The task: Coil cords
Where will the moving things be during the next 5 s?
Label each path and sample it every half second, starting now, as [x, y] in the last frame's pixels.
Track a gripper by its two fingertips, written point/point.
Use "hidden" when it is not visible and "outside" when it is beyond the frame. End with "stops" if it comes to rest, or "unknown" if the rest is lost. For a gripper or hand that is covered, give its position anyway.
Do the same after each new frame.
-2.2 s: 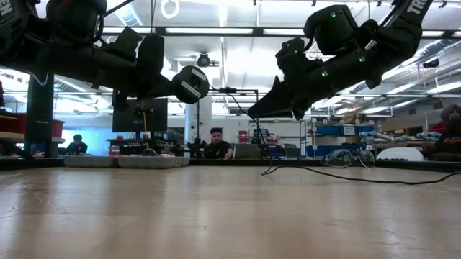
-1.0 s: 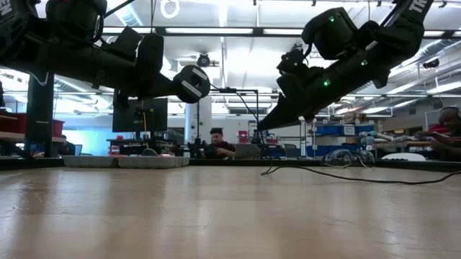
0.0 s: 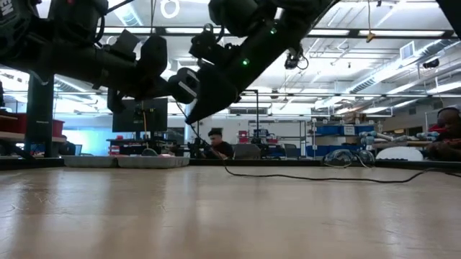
black spool with white labels: [184, 86] [186, 81] [186, 82] [187, 81] [188, 80] [190, 78] [196, 79] [202, 89] [203, 100] [204, 107] [197, 93]
thin black cord: [295, 178] [297, 171] [299, 173] [299, 173] [299, 173] [299, 173] [298, 174] [299, 176] [304, 177] [308, 177] [306, 170]
robot's left gripper: [176, 91]/[176, 91] [176, 87]/[176, 87] [177, 87]/[177, 87] [178, 87]/[178, 87] [178, 86]/[178, 86] [179, 85]/[179, 85] [187, 76]/[187, 76] [190, 98]/[190, 98] [189, 111]/[189, 111] [192, 108]/[192, 108] [184, 97]/[184, 97]
robot's right gripper: [189, 122]/[189, 122] [217, 161]/[218, 161] [263, 123]/[264, 123] [264, 97]/[266, 100] [228, 94]/[235, 99] [232, 102]/[233, 102] [204, 111]/[204, 111] [189, 90]/[189, 90] [203, 92]/[204, 93] [235, 108]/[236, 108] [240, 119]/[241, 120]

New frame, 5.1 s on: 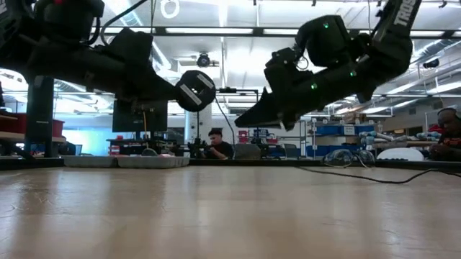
black spool with white labels: [195, 91] [194, 89] [195, 88] [196, 83] [195, 88] [193, 99] [192, 109] [192, 119] [193, 125] [194, 125] [197, 117]
thin black cord: [306, 169] [304, 173] [302, 172] [300, 171] [291, 170] [276, 168] [261, 166] [261, 168] [267, 171] [276, 174] [281, 171]
robot's left gripper: [182, 94]/[182, 94] [182, 93]/[182, 93] [182, 92]/[182, 92] [183, 87]/[183, 87] [182, 87]/[182, 87] [175, 101]/[175, 101] [181, 109]/[181, 109] [176, 124]/[176, 124] [178, 128]/[178, 128] [180, 125]/[180, 125] [189, 104]/[189, 104]
robot's right gripper: [237, 122]/[238, 124] [225, 126]/[230, 129] [229, 126]/[234, 126] [228, 126]/[231, 127] [214, 136]/[214, 136] [177, 121]/[177, 121] [173, 113]/[173, 113] [194, 110]/[194, 110] [215, 113]/[215, 113] [253, 145]/[253, 145] [242, 131]/[242, 132]

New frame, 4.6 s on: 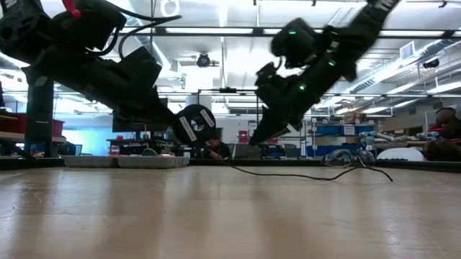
black spool with white labels: [194, 124] [198, 115] [201, 106] [205, 97] [207, 94] [210, 89] [211, 86] stops
thin black cord: [277, 175] [281, 170] [285, 164] [290, 159] stops
robot's left gripper: [181, 124]/[181, 124] [190, 102]/[190, 102] [189, 102]/[189, 102] [191, 99]/[191, 99] [192, 96]/[192, 96] [195, 91]/[195, 91] [196, 88]/[196, 88] stops
robot's right gripper: [251, 143]/[251, 143] [237, 134]/[237, 135] [235, 130]/[236, 133] stops

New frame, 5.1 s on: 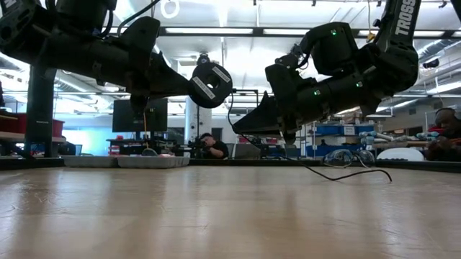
black spool with white labels: [211, 86] [211, 86] [211, 86] [211, 86] [211, 86] [211, 86] [210, 86] [210, 86] [210, 86] [212, 75] [212, 68]
thin black cord: [287, 158] [287, 158] [286, 159] [286, 160] [285, 160] [285, 160] [285, 160] [285, 160] [285, 160] [289, 151] [289, 145]
robot's left gripper: [196, 88]/[196, 88] [196, 88]/[196, 88] [196, 88]/[196, 88] [196, 88]/[196, 88] [197, 87]/[197, 87] [196, 88]/[196, 88] [196, 89]/[196, 89] [196, 89]/[196, 89] [196, 88]/[196, 88] [198, 81]/[198, 81] [199, 72]/[199, 72]
robot's right gripper: [234, 128]/[235, 130] [234, 128]/[235, 130] [234, 128]/[235, 130] [234, 128]/[235, 130] [234, 128]/[235, 130] [234, 128]/[235, 130] [232, 123]/[234, 125] [280, 151]/[280, 151] [261, 126]/[261, 126] [256, 123]/[259, 125] [256, 124]/[259, 125]

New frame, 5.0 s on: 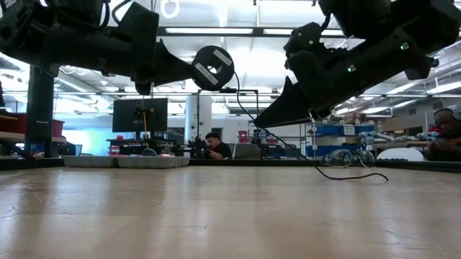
black spool with white labels: [212, 68] [212, 74] [209, 86] [206, 98] [205, 99] [205, 101] [205, 100] [206, 97] [207, 92] stops
thin black cord: [289, 145] [259, 153] [233, 145] [233, 120] [245, 137] [229, 175] [221, 173] [215, 170] [216, 166] [216, 158] [216, 156]
robot's left gripper: [199, 72]/[199, 72] [199, 72]/[199, 72] [195, 89]/[195, 89] [191, 100]/[191, 100] [194, 94]/[194, 94] [190, 106]/[190, 106] [189, 106]/[189, 106] [192, 97]/[192, 97] [193, 95]/[193, 95] stops
robot's right gripper: [256, 124]/[259, 125] [241, 128]/[241, 128] [185, 101]/[185, 101] [208, 75]/[208, 75] [238, 94]/[239, 94] [267, 73]/[268, 73] [234, 139]/[237, 140] [211, 157]/[224, 158] [204, 154]/[213, 157] [207, 155]/[207, 155] [191, 139]/[191, 139]

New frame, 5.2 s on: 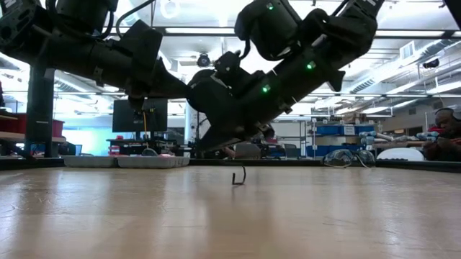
black spool with white labels: [207, 91] [211, 79] [210, 86] [209, 77] [208, 72] [209, 73] [211, 70] [208, 81] [217, 114] [222, 120] [225, 119]
thin black cord: [216, 157] [220, 162] [238, 142] [232, 142] [231, 143] [235, 145] [238, 149] [238, 150] [249, 153] [259, 154] [268, 154]
robot's left gripper: [194, 93]/[194, 93] [197, 82]/[197, 82] [196, 89]/[196, 89] [200, 71]/[200, 71] [193, 74]/[193, 74] [195, 74]/[195, 74] [197, 74]/[197, 74] [194, 80]/[194, 80] [207, 116]/[207, 116] [205, 129]/[205, 129] [205, 133]/[205, 133]
robot's right gripper: [201, 148]/[201, 148] [211, 157]/[211, 157] [235, 146]/[235, 146] [230, 151]/[230, 151] [210, 128]/[210, 128] [220, 136]/[220, 136] [236, 150]/[236, 150] [206, 153]/[206, 153] [190, 137]/[190, 137] [201, 124]/[201, 124] [237, 120]/[237, 120]

